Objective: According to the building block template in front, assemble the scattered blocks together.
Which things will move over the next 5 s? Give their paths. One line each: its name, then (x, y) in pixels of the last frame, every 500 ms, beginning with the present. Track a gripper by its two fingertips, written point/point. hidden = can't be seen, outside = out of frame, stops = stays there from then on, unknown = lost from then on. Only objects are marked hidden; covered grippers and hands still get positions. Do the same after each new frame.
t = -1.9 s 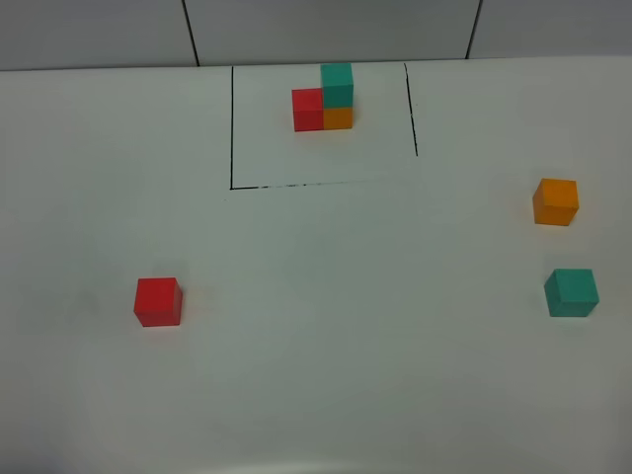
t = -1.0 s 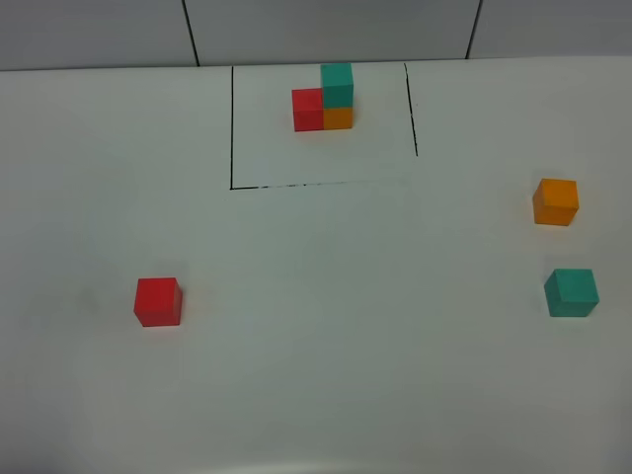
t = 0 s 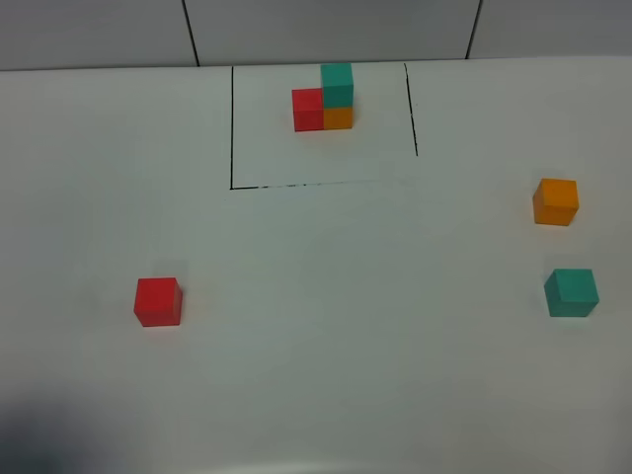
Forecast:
red cube: (158, 302) (158, 302) (158, 302) (158, 302) (157, 301) (154, 300) (173, 270) (225, 252) (291, 241) (338, 236) (337, 240)
left gripper: outside (105, 304)/(5, 314) (133, 301)/(32, 312) (174, 302)/(77, 311) (182, 308)/(105, 311) (172, 313)/(124, 310) (169, 265)/(171, 283) (215, 240)/(227, 270) (283, 230)/(288, 266) (332, 225)/(331, 265) (333, 225)/(332, 272)

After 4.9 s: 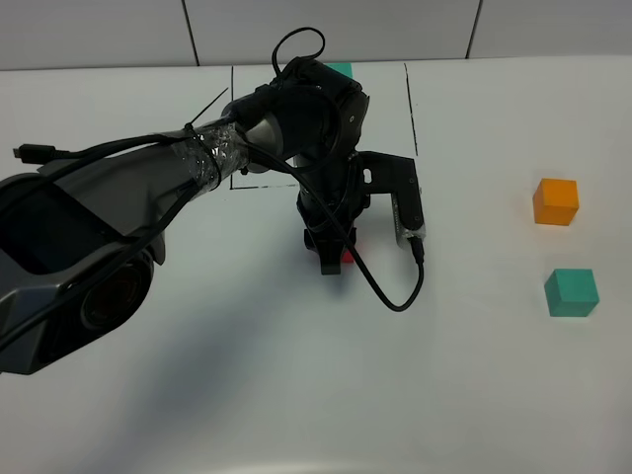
left gripper: (332, 230)/(331, 271) (338, 209)/(336, 275) (359, 178)/(366, 240) (285, 119)/(306, 173) (205, 115)/(192, 137) (122, 149)/(43, 130) (58, 184)/(2, 175) (8, 232)/(0, 232) outside outside outside

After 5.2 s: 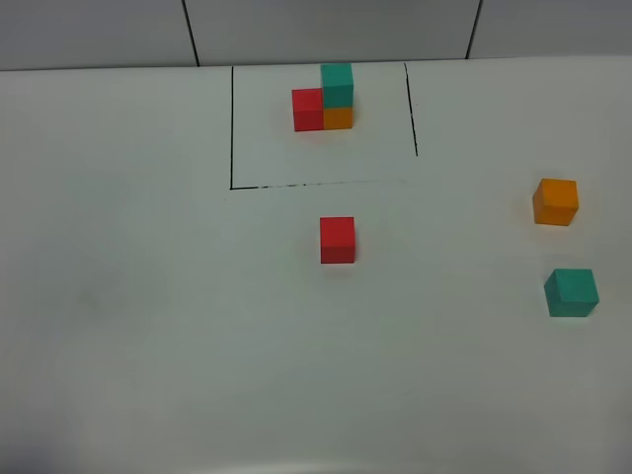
right gripper: outside outside outside outside outside outside outside outside (591, 285)/(630, 286) (576, 272)/(630, 260) (570, 251)/(630, 240)

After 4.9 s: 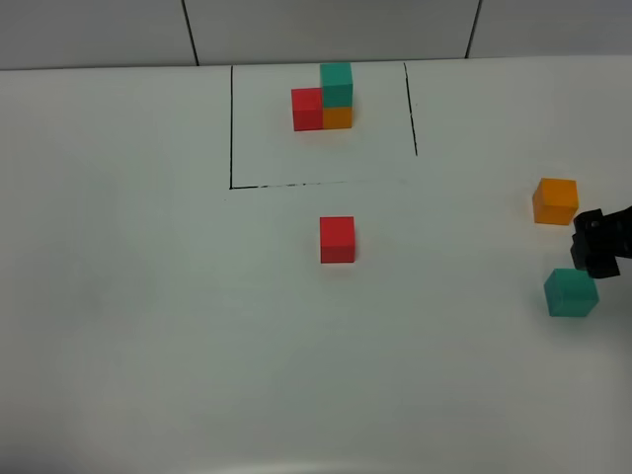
orange cube: (555, 201) (555, 201) (555, 201) (555, 201) (551, 206) (520, 214) (459, 217) (414, 226) (401, 231) (387, 237) (376, 241)
right gripper: (578, 266)/(630, 255) (547, 205)/(627, 191) (506, 189)/(592, 177) (515, 197)/(586, 192) (523, 206)/(576, 197) (506, 219)/(536, 195) (460, 236)/(466, 202) (426, 250)/(418, 212) (412, 254)/(404, 217) (397, 258)/(390, 222) (386, 263)/(379, 227)

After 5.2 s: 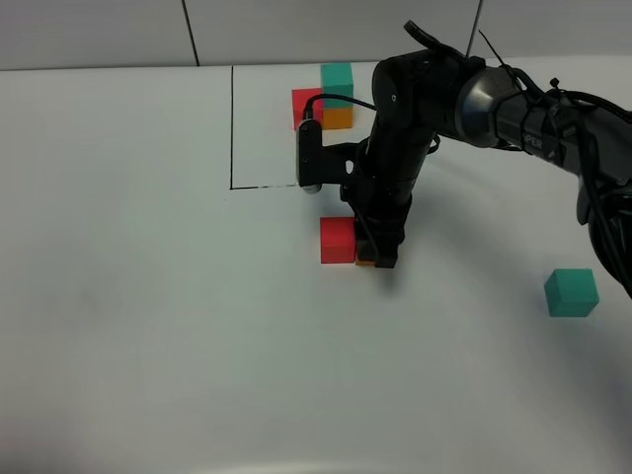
teal cube: (571, 292) (571, 292) (571, 292) (571, 292) (571, 292) (571, 292) (571, 292) (568, 289) (542, 259) (450, 215) (394, 220)
right gripper: (383, 265)/(376, 228) (382, 266)/(375, 228) (379, 265)/(373, 227) (376, 265)/(372, 226) (367, 272)/(373, 210) (422, 241)/(448, 189) (522, 277)/(614, 260) (531, 297)/(602, 287) (513, 278)/(559, 251) (452, 255)/(455, 206) (401, 249)/(399, 207)

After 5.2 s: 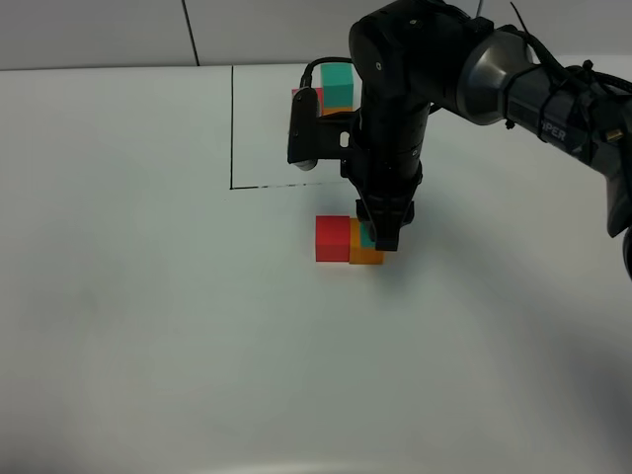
teal cube: (377, 222) (373, 220) (369, 218) (366, 216) (365, 217) (366, 219) stops
right gripper: (385, 248)/(382, 207) (382, 247)/(379, 206) (379, 246)/(375, 204) (376, 245)/(372, 203) (375, 246)/(371, 204) (375, 248)/(371, 205) (375, 252)/(371, 207) (374, 255)/(371, 196) (387, 224)/(389, 164) (470, 269)/(503, 220) (513, 292)/(563, 250)

